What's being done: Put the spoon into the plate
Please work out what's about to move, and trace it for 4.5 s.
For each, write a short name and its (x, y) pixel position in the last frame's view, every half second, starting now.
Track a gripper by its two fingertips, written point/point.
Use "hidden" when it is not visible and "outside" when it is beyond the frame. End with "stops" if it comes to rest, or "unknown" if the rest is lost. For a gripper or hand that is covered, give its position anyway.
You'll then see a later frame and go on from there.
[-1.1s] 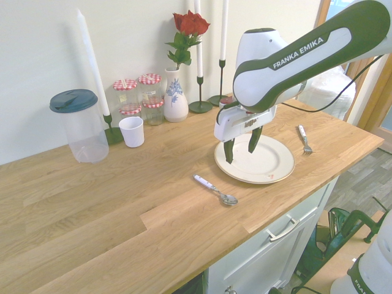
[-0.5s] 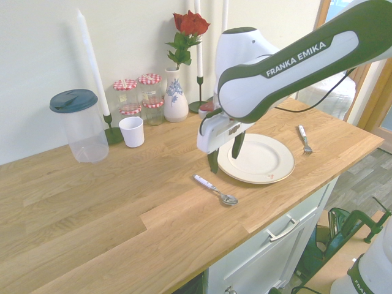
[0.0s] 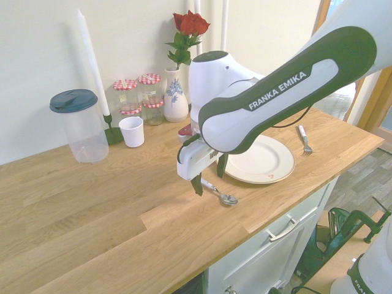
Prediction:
spoon with white handle: (216, 190) (216, 190) (216, 190) (214, 193) (214, 183) (214, 172) (216, 162) (235, 158) (253, 154) (268, 151)
robot gripper: (201, 195)/(220, 178) (196, 198)/(217, 181) (192, 195)/(210, 181) (190, 194)/(200, 185) (192, 179)/(200, 173) (194, 164)/(201, 160) (199, 151)/(203, 148) (218, 148)/(222, 145) (237, 144)/(241, 142) (252, 142)/(257, 139)

